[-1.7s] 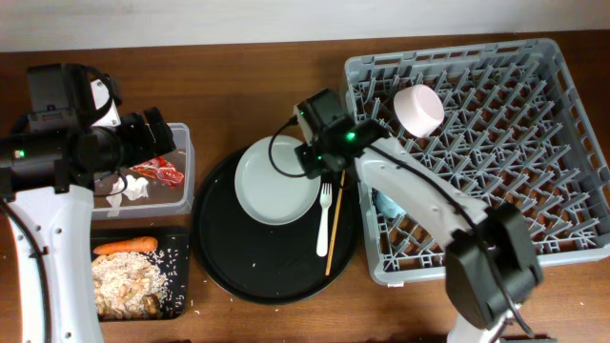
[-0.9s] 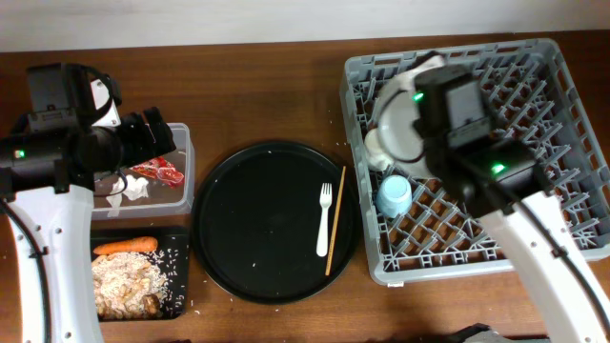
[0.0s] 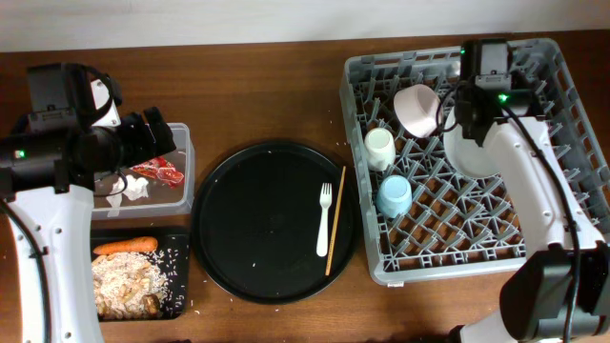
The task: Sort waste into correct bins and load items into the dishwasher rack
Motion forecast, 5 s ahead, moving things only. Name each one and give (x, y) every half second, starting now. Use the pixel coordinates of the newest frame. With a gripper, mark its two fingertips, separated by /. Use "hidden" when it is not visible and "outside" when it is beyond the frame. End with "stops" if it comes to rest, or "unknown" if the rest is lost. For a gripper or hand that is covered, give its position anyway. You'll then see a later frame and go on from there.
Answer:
white plate: (474, 135) (468, 143) (466, 150) stops
robot's right gripper: (517, 102)/(518, 102) (490, 120)/(508, 104) (470, 110)/(504, 91) (316, 188)/(363, 177) (301, 215)/(312, 213) (310, 212)/(324, 210) (311, 211)/(323, 210) (314, 209)/(326, 208) (317, 212)/(331, 211) (318, 216)/(331, 216) (324, 218)/(325, 218)

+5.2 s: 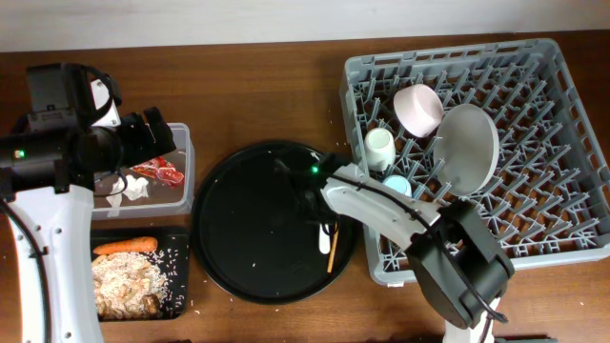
white plastic fork: (325, 217) (347, 182) (395, 247) (389, 252) (388, 253) (388, 253) hidden (388, 253) stops
wooden chopstick: (337, 219) (309, 213) (277, 206) (277, 206) (277, 206) (277, 206) (277, 206) (281, 204) (310, 196) (421, 183) (425, 200)
robot's right gripper: (323, 214)/(324, 214) (346, 178)/(346, 178) (409, 177)/(409, 177) (413, 176)/(415, 176) (304, 180)/(322, 178) (250, 202)/(274, 201) (264, 194)/(283, 196) (274, 200)/(283, 201) (304, 176)/(304, 176) (435, 166)/(436, 166) (432, 179)/(453, 177)

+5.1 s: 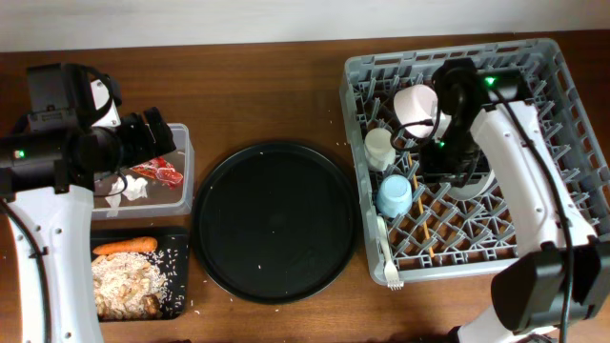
robot's left gripper: (119, 153)/(170, 132) (119, 153)/(170, 132) (119, 153)/(170, 132) (119, 153)/(171, 132) (119, 153)/(170, 132) (118, 153)/(170, 132) (118, 153)/(170, 132) (118, 153)/(170, 132) (107, 155)/(162, 133) (125, 251)/(189, 247) (161, 205)/(213, 207)
robot's right gripper: (427, 184)/(448, 184) (386, 187)/(432, 194) (386, 187)/(432, 194) (397, 188)/(446, 192) (468, 280)/(531, 263) (421, 206)/(474, 189) (411, 214)/(460, 201) stops

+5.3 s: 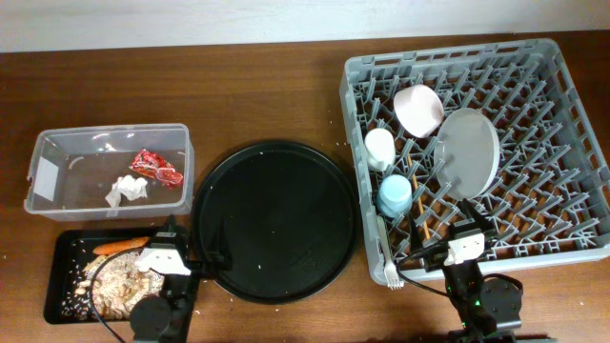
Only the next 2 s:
robot's left gripper: (173, 216)/(221, 218) (155, 216)/(208, 219) stops

